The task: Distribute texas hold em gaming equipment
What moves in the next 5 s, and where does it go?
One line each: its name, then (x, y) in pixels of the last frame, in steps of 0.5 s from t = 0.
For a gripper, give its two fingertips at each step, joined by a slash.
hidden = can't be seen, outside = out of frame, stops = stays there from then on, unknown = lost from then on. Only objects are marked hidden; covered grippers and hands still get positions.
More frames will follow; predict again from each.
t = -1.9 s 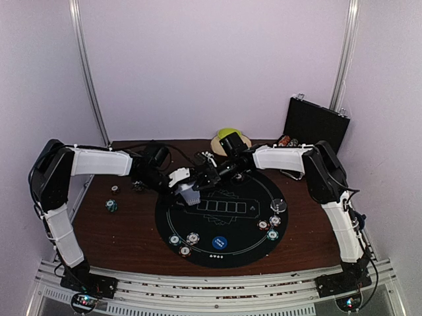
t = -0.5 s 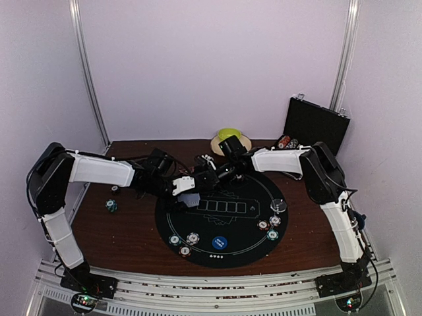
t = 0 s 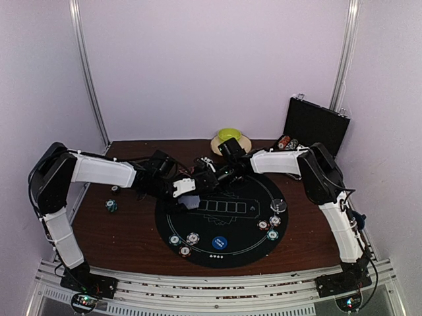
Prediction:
left gripper: (187, 197)/(184, 209) (187, 199)/(185, 211) (187, 199)/(185, 211) (187, 199)/(185, 211) (186, 197)/(184, 210) (182, 197)/(180, 210) stops
right gripper: (196, 194)/(193, 188) (195, 197)/(192, 191) (193, 199)/(190, 193) (192, 202)/(188, 194) (190, 202)/(187, 194) stops

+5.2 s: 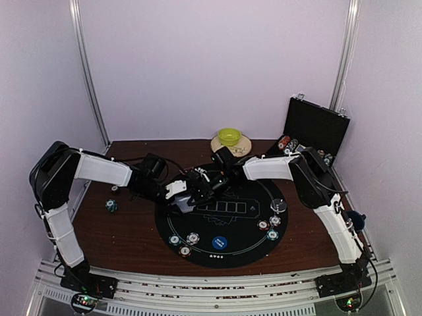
right gripper: (188, 203)/(186, 196) (189, 202)/(187, 196) (190, 201)/(188, 196) (191, 199)/(189, 194) (192, 197)/(190, 193) (193, 197)/(191, 193) (194, 193)/(191, 187) (193, 196)/(189, 189) (190, 202)/(187, 194) stops

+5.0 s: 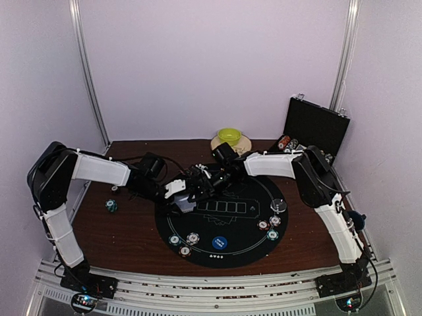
blue-backed playing card: (184, 201) (185, 201) (186, 201) (188, 200) (204, 204) (230, 213) (245, 235) (246, 246) (248, 262) (246, 263) (242, 257)
right gripper: (188, 200)/(187, 197) (189, 199)/(189, 196) (192, 198)/(191, 196) (195, 197)/(194, 194) (211, 200)/(210, 198) (238, 208)/(237, 205) (252, 228)/(251, 226) (251, 238)/(251, 236) (253, 254)/(252, 252) (250, 254)/(249, 252) (245, 249)/(245, 246)

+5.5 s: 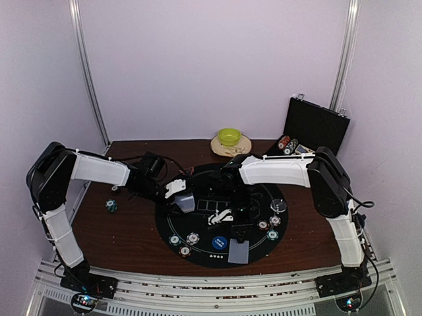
right gripper: (240, 242)/(240, 240) (243, 216)/(243, 210) (237, 181)/(228, 174) (217, 187)/(211, 180) (195, 194)/(192, 185) (186, 196)/(184, 188) (183, 197)/(182, 189) (182, 197)/(182, 190) (182, 197)/(182, 191) (183, 196)/(183, 191) (186, 192)/(185, 189)

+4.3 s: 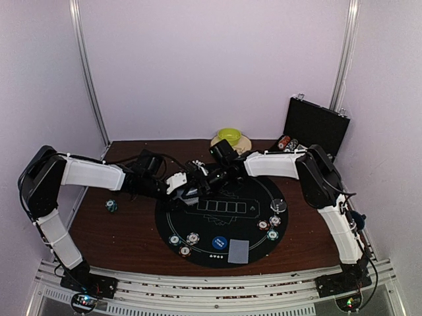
blue-backed playing card: (187, 195) (188, 195) (189, 195) (189, 195) (189, 195) (203, 189) (217, 182) (231, 179) (246, 182) (261, 184) (272, 187)
right gripper: (183, 197)/(183, 192) (185, 194)/(184, 191) (189, 188)/(188, 186) (192, 188)/(191, 186) (195, 190)/(194, 187) (210, 184)/(209, 182) (225, 179)/(225, 177) (241, 176)/(240, 174) (255, 179)/(255, 177) (270, 182)/(270, 180) (281, 184)/(280, 181)

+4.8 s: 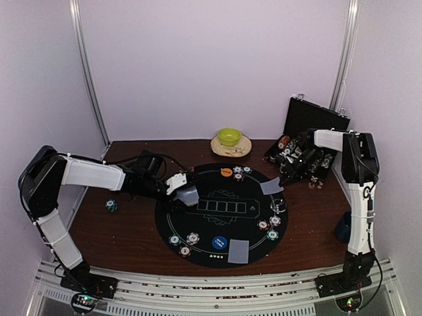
right gripper: (280, 184)/(280, 182) (283, 182)/(281, 178) (285, 180)/(282, 174) (271, 156)/(267, 148) (224, 168)/(220, 160) (200, 179)/(197, 172) (190, 181)/(187, 174) (188, 186)/(185, 179) (190, 188)/(188, 184) (195, 189)/(193, 186) (201, 186)/(200, 184)

